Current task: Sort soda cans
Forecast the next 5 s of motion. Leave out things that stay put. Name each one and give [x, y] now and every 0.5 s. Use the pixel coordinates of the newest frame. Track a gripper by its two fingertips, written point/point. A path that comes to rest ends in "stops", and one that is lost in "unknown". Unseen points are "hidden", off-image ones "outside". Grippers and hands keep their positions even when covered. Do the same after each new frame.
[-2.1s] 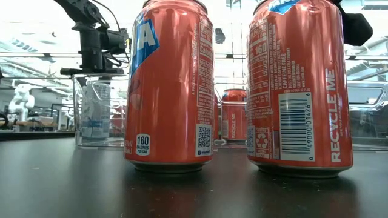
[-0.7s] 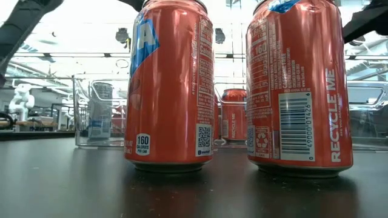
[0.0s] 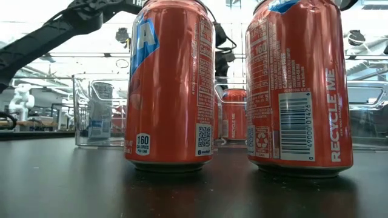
white Celsius can: hidden hidden hidden hidden hidden [200, 2] [214, 25] [231, 79] [235, 88] [231, 88] [231, 89]
robot's left gripper: [214, 96]/[226, 90] [211, 92]/[223, 87] [214, 64]/[225, 57] [193, 19]/[202, 8] outside outside [211, 8]/outside [244, 61]/[267, 43] [238, 66]/[263, 51] [232, 68]/[257, 55] [232, 68]/[257, 55]
robot's right gripper: [343, 12]/[386, 52] [345, 15]/[387, 54] [344, 18]/[386, 56] [346, 28]/[385, 61] [349, 49]/[381, 70] [382, 47]/outside [382, 39]/outside outside outside stops

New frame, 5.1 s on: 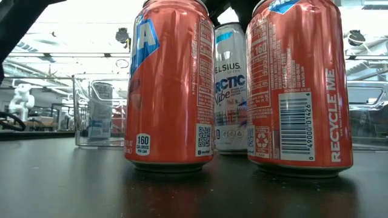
robot's left gripper: [231, 68]/[258, 55] [227, 69]/[265, 43] [222, 7]/outside outside outside outside [104, 1]/outside [103, 2]/outside outside outside outside
robot's right gripper: outside outside outside/[366, 10] outside outside outside/[246, 3] [219, 8]/[238, 27] [216, 2]/[237, 24] [213, 0]/[239, 27] [220, 38]/[253, 53] [209, 38]/[243, 57]

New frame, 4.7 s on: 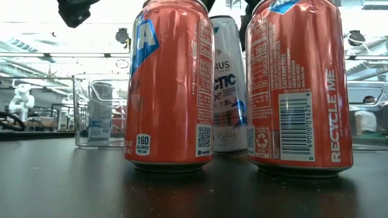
white Celsius can: [224, 86] [233, 89] [233, 90] [232, 90] [239, 75] hidden hidden hidden hidden hidden hidden
robot's left gripper: outside outside outside outside outside [104, 2]/outside [107, 5]/outside stops
robot's right gripper: [204, 35]/[240, 57] [211, 34]/[243, 53] [214, 32]/[247, 56] [218, 47]/[247, 67] [229, 44]/[248, 60] outside [321, 24]/[335, 33] [323, 67]/[336, 71] [316, 80]/[328, 84] [308, 83]/[323, 88] [303, 72]/[319, 78]

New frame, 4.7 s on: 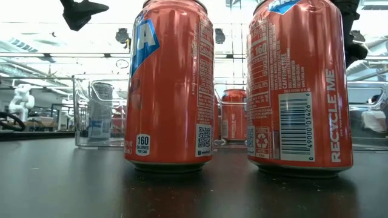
robot's left gripper: [108, 7]/outside [108, 7]/outside [108, 7]/outside [110, 7]/outside [119, 1]/outside [120, 11]/outside [119, 15]/outside [111, 18]/[126, 3] [118, 55]/[134, 48] [106, 79]/[123, 75] [97, 92]/[115, 90]
robot's right gripper: [309, 82]/[324, 87] [304, 75]/[320, 79] [304, 71]/[321, 76] [290, 21]/[306, 34] [290, 12]/[307, 27] [290, 13]/[308, 30] [286, 28]/[307, 41] [283, 42]/[304, 52] [279, 40]/[302, 51] [278, 33]/[299, 46] [280, 28]/[302, 44]

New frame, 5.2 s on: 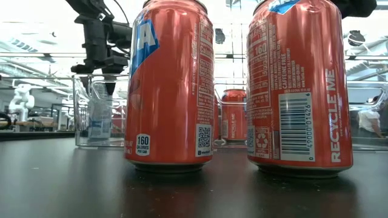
white Celsius can: [101, 112] [101, 112] hidden hidden hidden [253, 10] hidden hidden hidden hidden hidden
robot's left gripper: [93, 97]/[111, 95] [97, 97]/[110, 95] [98, 92]/[111, 89] [119, 53]/[131, 45] [163, 19]/[172, 2] outside [256, 51]/[270, 37] [263, 76]/[278, 66] [262, 82]/[278, 72] [261, 82]/[278, 72] [250, 68]/[265, 54]
robot's right gripper: [279, 28]/[301, 43] [279, 28]/[302, 44] [277, 26]/[300, 43] [304, 11]/[328, 35] outside outside outside outside outside outside outside

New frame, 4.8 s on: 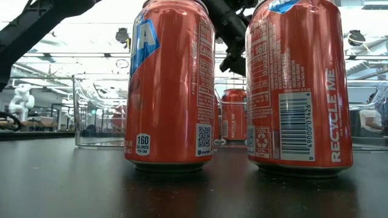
red Fanta can: [298, 85] [298, 85] [298, 85] [298, 85] [298, 85] [298, 85] [298, 85] [298, 85] [298, 85] [298, 75] [299, 25]
robot's left gripper: [262, 80]/[279, 68] [217, 52]/[228, 36] [166, 46]/[173, 31] [80, 26]/outside [55, 16]/outside [46, 4]/outside outside [39, 8]/outside stops
robot's right gripper: outside outside [386, 21]/outside outside/[337, 22] outside/[253, 4] outside outside/[234, 6] outside/[263, 15] outside/[287, 43] [279, 61]/[308, 92] [291, 23]/[313, 58]

